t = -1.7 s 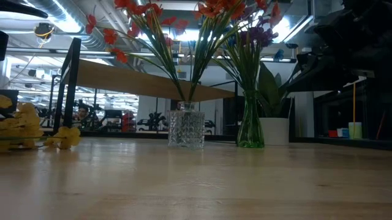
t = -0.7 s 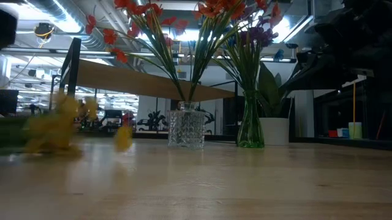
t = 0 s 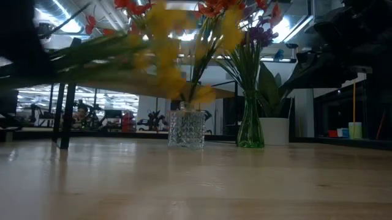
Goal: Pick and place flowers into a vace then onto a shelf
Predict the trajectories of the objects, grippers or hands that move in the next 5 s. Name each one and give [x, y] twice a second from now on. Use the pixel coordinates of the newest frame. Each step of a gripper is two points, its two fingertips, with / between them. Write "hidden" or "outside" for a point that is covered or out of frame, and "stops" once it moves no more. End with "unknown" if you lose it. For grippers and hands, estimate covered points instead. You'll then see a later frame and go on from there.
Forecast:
yellow flower bunch: [132, 58] [103, 34] [112, 22] [166, 27] [189, 29] [191, 29] [193, 29] [197, 30] [197, 32] [197, 34] [197, 36]
robot's left gripper: [52, 81]/[52, 80] outside outside outside [204, 4]/[204, 4] outside outside outside [202, 10]/[202, 10] [202, 12]/[202, 12] [204, 24]/[204, 24]

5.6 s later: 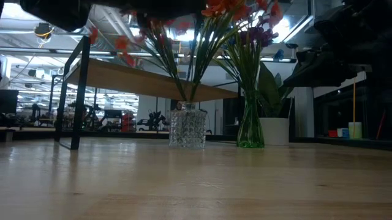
yellow flower bunch: [197, 32] [205, 34] [205, 35] [205, 36] [206, 37] [209, 39] [209, 41] [212, 42] [215, 44] [216, 47] [212, 48]
robot's left gripper: [202, 5]/[202, 5] [211, 24]/[212, 24] [209, 19]/[209, 19] [210, 24]/[210, 24] [210, 22]/[210, 22] [213, 29]/[213, 29] [209, 32]/[209, 32] [208, 44]/[209, 44] [205, 54]/[206, 54] [200, 64]/[201, 64] [193, 61]/[198, 62]

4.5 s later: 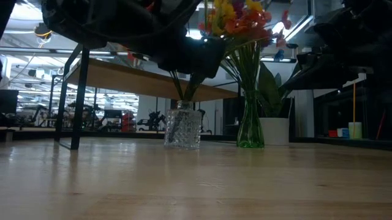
yellow flower bunch: [216, 48] [211, 48] [209, 47] [207, 47] stops
robot's left gripper: [199, 64]/[200, 64] [193, 61]/[198, 63] [187, 56]/[199, 60] [185, 44]/[198, 48] [184, 13]/[197, 15] outside outside outside [150, 99]/[150, 99] [101, 81]/[101, 81] [127, 55]/[127, 54]
robot's right gripper: [285, 88]/[285, 87] [285, 88]/[285, 87] [285, 88]/[285, 87] [285, 88]/[285, 87] [285, 87]/[285, 87] [284, 86]/[284, 86] [284, 86]/[284, 86] [280, 74]/[279, 74] [280, 79]/[280, 79] [274, 77]/[274, 77] [270, 79]/[269, 81]

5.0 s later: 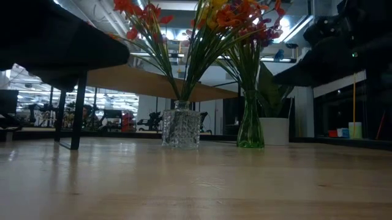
green glass vase with purple and blue flowers: [250, 89] [250, 89] [250, 89] [250, 89] [248, 84] [245, 68] [243, 48] [237, 34] [226, 30] [215, 30] [202, 40]
robot's left gripper: [127, 55]/[127, 54] [129, 57]/[128, 57] [131, 58]/[131, 58] stops
robot's right gripper: [270, 79]/[269, 81] [262, 90]/[263, 93] [248, 100]/[252, 102] [240, 99]/[245, 101] [239, 96]/[242, 97] [239, 79]/[242, 80] [246, 49]/[248, 51] [232, 25]/[235, 28] [231, 21]/[234, 24] [209, 27]/[211, 29] [198, 44]/[200, 46]

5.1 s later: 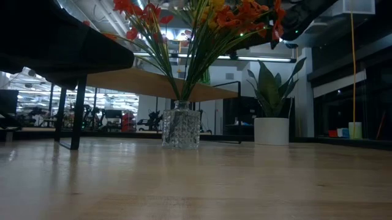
robot's left gripper: [132, 59]/[132, 59] [130, 58]/[130, 58] [130, 59]/[130, 58] [130, 59]/[129, 59] [129, 60]/[129, 60] [129, 60]/[129, 60] [127, 61]/[127, 60] [127, 61]/[127, 61] [128, 60]/[127, 60] [129, 54]/[128, 54] [116, 12]/[116, 12]
robot's right gripper: [196, 48]/[199, 50] [197, 55]/[200, 57] [197, 58]/[200, 60] [198, 59]/[201, 61] [198, 60]/[201, 62] [198, 61]/[201, 63] [198, 62]/[202, 64] [197, 64]/[203, 67] [199, 59]/[206, 63] [205, 59]/[211, 62] [227, 51]/[233, 54]

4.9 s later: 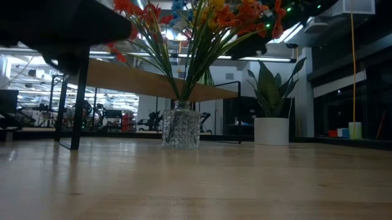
robot's left gripper: [128, 28]/[128, 28] outside outside outside outside outside outside outside outside stops
robot's right gripper: [223, 55]/[230, 59] [251, 37]/[252, 40] [259, 39]/[259, 39] [237, 71]/[237, 71] [203, 97]/[204, 97] [187, 94]/[198, 99] [178, 98]/[193, 103] [179, 103]/[194, 108] [174, 104]/[190, 109] [167, 107]/[184, 110] [168, 107]/[184, 110]

